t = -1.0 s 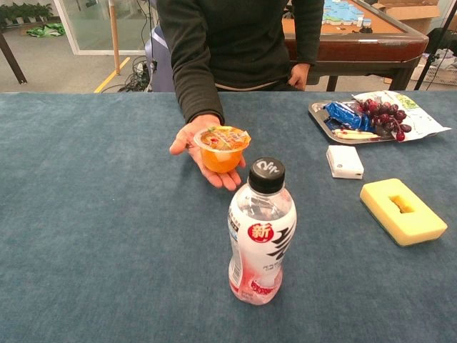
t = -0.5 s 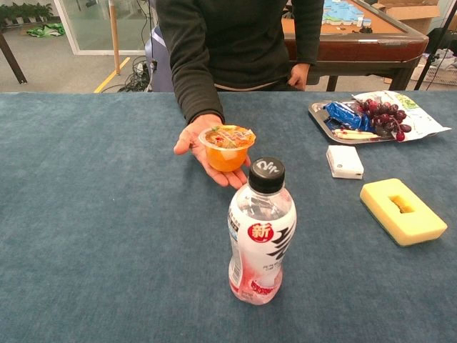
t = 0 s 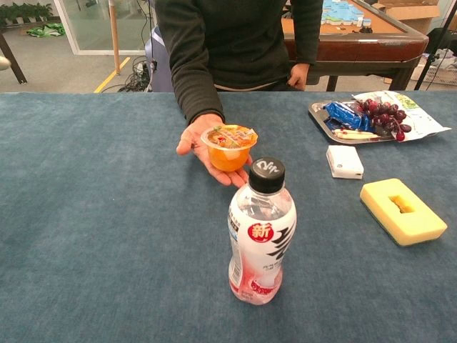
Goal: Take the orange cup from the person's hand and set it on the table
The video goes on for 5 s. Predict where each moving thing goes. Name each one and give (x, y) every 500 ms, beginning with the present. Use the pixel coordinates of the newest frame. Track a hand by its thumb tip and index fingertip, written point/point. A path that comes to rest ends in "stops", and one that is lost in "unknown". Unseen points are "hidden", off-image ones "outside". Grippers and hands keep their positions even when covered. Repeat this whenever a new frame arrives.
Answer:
orange jelly cup: (229, 147) (229, 146) (231, 146) (232, 145) (236, 143) (232, 136) (194, 123) (145, 145) (136, 164) (130, 168) (128, 170)
white robot hand: (0, 146)/(9, 64) (109, 135)/(160, 56) (189, 148)/(250, 86) (218, 149)/(277, 103) (222, 158)/(274, 120) (220, 157)/(261, 125) (184, 146)/(223, 117) (134, 168)/(173, 140) (122, 182)/(162, 151) (106, 161)/(152, 114) (40, 140)/(76, 83)
human hand on the left: (180, 152)/(228, 184) (193, 156)/(228, 183) (194, 155)/(230, 182) (196, 155)/(232, 182) (197, 154)/(234, 179) (196, 153)/(234, 175) (196, 153)/(234, 172) stops

